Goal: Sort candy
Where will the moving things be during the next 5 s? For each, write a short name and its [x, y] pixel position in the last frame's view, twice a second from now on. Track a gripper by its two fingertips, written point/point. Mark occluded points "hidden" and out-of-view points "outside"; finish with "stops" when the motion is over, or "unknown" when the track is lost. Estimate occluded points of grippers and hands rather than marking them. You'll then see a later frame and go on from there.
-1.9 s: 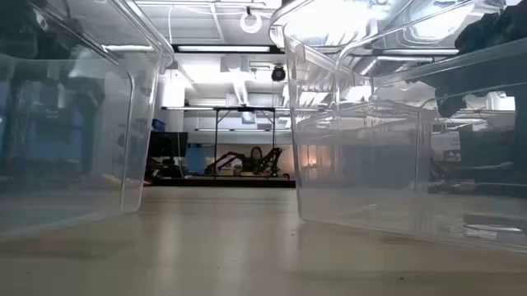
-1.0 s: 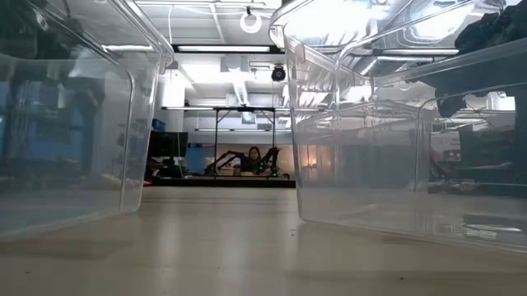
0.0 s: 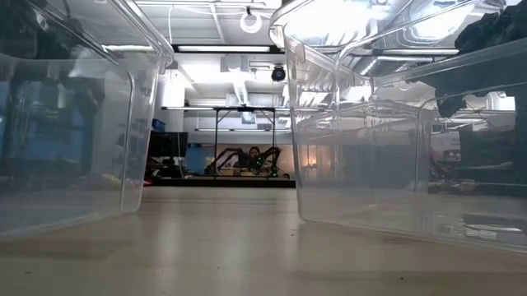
robot's left gripper: [122, 60]/[122, 60] [122, 60]/[122, 60] [122, 60]/[122, 60] [122, 60]/[122, 60] [122, 60]/[122, 60] outside outside outside [183, 30]/[184, 29] [110, 128]/[123, 128] [103, 161]/[115, 168]
robot's right gripper: [411, 79]/[411, 79] [411, 79]/[411, 79] [411, 79]/[411, 79] [411, 79]/[411, 79] [411, 79]/[411, 79] [411, 79]/[411, 79] [411, 79]/[411, 79] [411, 32]/[411, 32] outside [362, 1]/[363, 7] outside/[363, 14]

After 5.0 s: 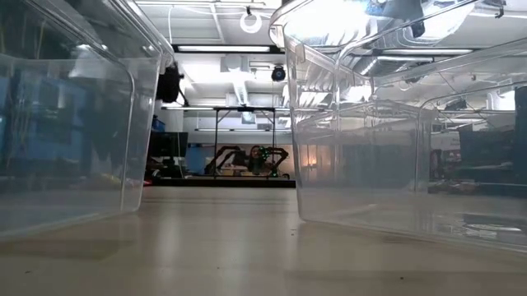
clear plastic bin: [72, 113] [72, 113] [72, 113] [72, 113] [72, 113] [72, 113] [72, 113] [105, 122] [156, 132] [166, 135] [166, 135]
yellow candy packet: [114, 180] [114, 176] [135, 144] [231, 68] hidden [49, 29] hidden [89, 196] [155, 190] [171, 188] [171, 188]
robot's left gripper: [103, 161]/[115, 168] [95, 183]/[101, 188] [139, 142]/[139, 142] [241, 59]/[241, 59] outside outside [28, 79]/[18, 67] [162, 108]/[162, 108] [199, 120]/[199, 120] [172, 82]/[172, 82] [39, 17]/[39, 15]

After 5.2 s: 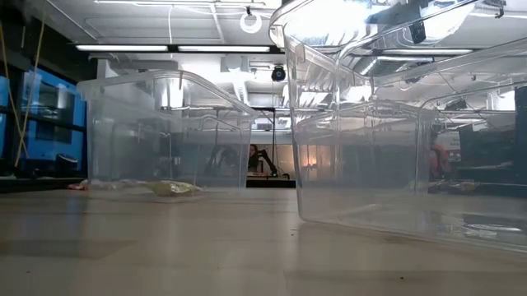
yellow candy packet: hidden hidden hidden hidden hidden [176, 99] [169, 183] stops
robot's left gripper: outside outside outside outside [70, 17]/[70, 17] [168, 90]/[169, 87] [107, 32]/[111, 3] outside outside outside [259, 8]/[258, 7]

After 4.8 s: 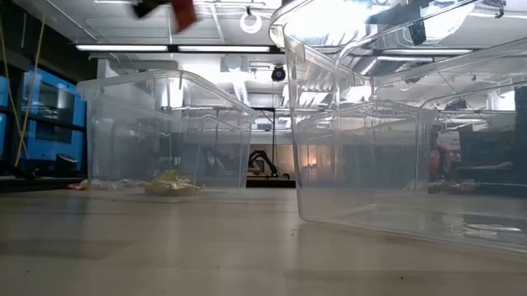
red candy packet: [184, 13] hidden [372, 89] [491, 209] stops
robot's left gripper: [186, 4]/[186, 2] outside outside [67, 28]/outside outside outside outside [231, 15]/[231, 15] [323, 75]/[325, 74] [246, 88]/[254, 88] [142, 134]/[154, 134]
robot's right gripper: [357, 5]/[362, 23] [358, 7]/[363, 24] [358, 7]/[363, 24] [358, 8]/[363, 26] [359, 11]/[364, 29] [360, 15]/[365, 32] [360, 15]/[365, 32] [358, 10]/[363, 28] outside outside outside

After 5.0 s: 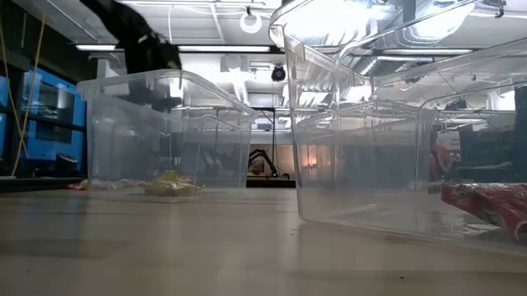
red candy packet: [132, 183] [132, 183] [136, 174] [171, 127] [252, 25] hidden [278, 172] [282, 192] [284, 201] stops
robot's left gripper: [142, 134]/[154, 134] [134, 177]/[146, 179] [142, 186]/[142, 186] [171, 106]/[171, 106] [237, 1]/[237, 1] outside outside outside [284, 25]/[281, 0] [301, 106]/[293, 105] [296, 158]/[285, 157]
robot's right gripper: outside outside outside outside/[358, 0] outside outside/[357, 0] outside/[358, 4] outside/[354, 1] outside outside outside

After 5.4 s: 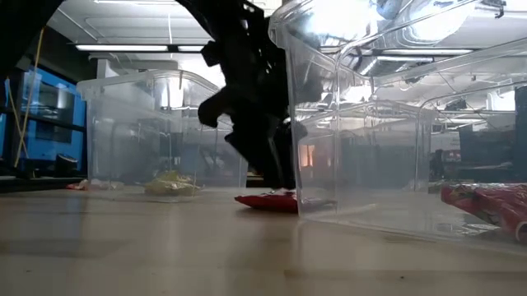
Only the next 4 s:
red candy packet: [491, 209] [491, 209] [491, 209] [494, 207] [497, 205] [501, 208] stops
red candy packet: [284, 201] [265, 192] [290, 41] [347, 129] [392, 199] stops
orange candy packet: [93, 185] [93, 185] [93, 185] [93, 185] [93, 185] [93, 185] [94, 185] [100, 183] [105, 182]
robot's left gripper: [290, 185]/[279, 184] [263, 187]/[262, 187] [286, 38]/[286, 38] outside outside [178, 68]/[185, 66] [101, 157]/[113, 161] [106, 171]/[121, 174] [85, 188]/[101, 189]

